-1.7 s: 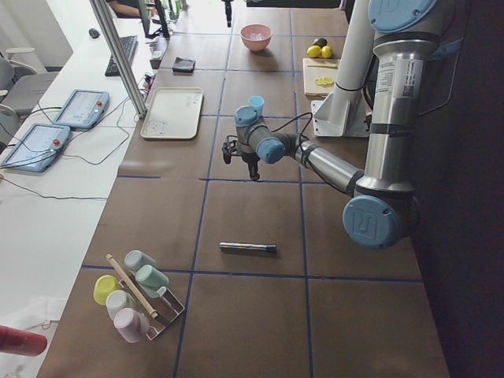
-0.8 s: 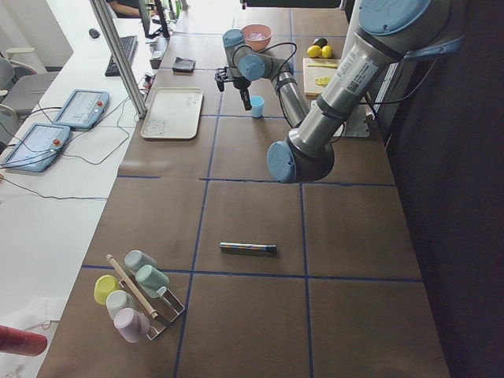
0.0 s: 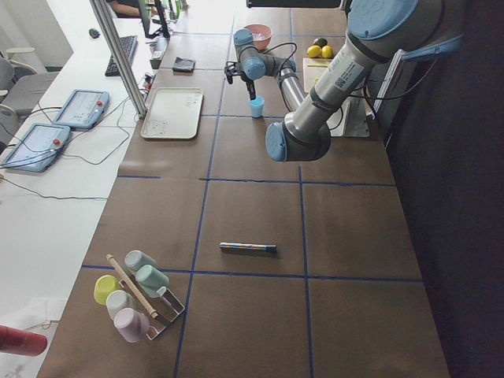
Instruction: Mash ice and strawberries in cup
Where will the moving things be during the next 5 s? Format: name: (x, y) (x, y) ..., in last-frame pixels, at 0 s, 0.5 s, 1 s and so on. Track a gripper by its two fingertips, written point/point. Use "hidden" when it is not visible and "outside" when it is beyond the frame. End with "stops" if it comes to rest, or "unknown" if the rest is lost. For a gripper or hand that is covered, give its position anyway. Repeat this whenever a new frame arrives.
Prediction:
robot's left gripper: (252, 100)/(251, 95) (256, 100)/(255, 95) (256, 102)/(254, 91) (245, 111)/(244, 98) (232, 143)/(236, 128) (230, 189)/(236, 172) (240, 222)/(245, 202) (241, 246)/(244, 225) (233, 248)/(235, 227) (232, 252)/(234, 231) (234, 255)/(235, 234)

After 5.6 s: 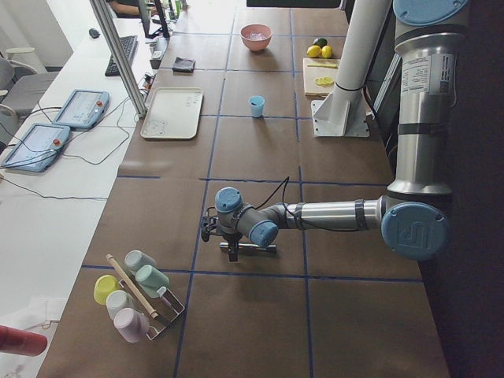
metal muddler with black tip: (248, 247) (247, 242) (242, 205) (236, 148) (234, 104) (242, 83) (241, 83) (246, 83) (249, 83) stops
robot's left gripper: (236, 259)/(236, 238) (236, 252)/(236, 245) (229, 217)/(229, 210) (217, 145)/(220, 140) (223, 96)/(227, 92) (230, 77)/(234, 72) (231, 77)/(234, 73) (239, 76)/(243, 72) (242, 69)/(245, 66) stops

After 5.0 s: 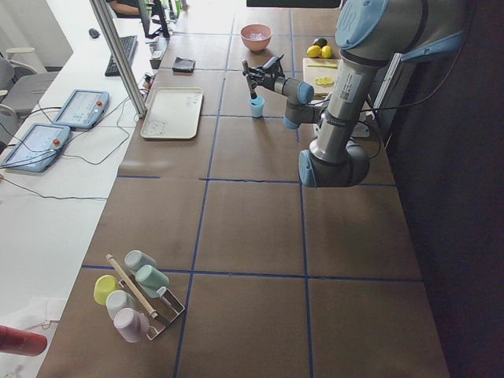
metal muddler with black tip: (250, 80) (251, 86) (251, 90) (251, 92) (246, 79) (240, 73) (229, 89) (218, 106) (217, 133) (226, 170) (236, 208)
robot's left gripper: (243, 73)/(246, 69) (244, 77)/(248, 73) (245, 81)/(248, 78) (245, 84)/(249, 80) (243, 75)/(246, 71) (230, 59)/(234, 55) (212, 67)/(215, 61) (203, 97)/(204, 92) (207, 136)/(208, 129) (215, 178)/(215, 171) (225, 216)/(226, 209)

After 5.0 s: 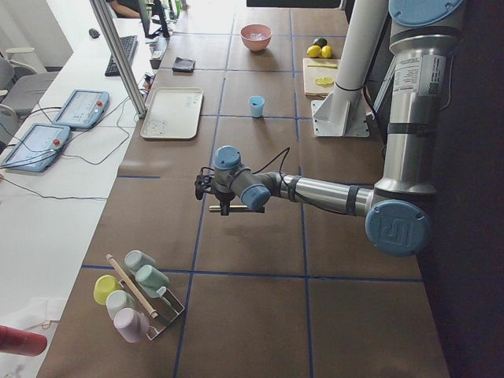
metal muddler with black tip: (236, 209) (237, 224) (238, 240) (238, 245) stops
robot's left gripper: (225, 216)/(226, 210) (226, 236)/(227, 230) (225, 247)/(226, 240) (226, 251)/(227, 243) (225, 255)/(228, 234) (212, 257)/(218, 234) (204, 262)/(211, 235) (205, 270)/(212, 241) (210, 274)/(215, 245) (219, 277)/(223, 248) (219, 277)/(224, 248)

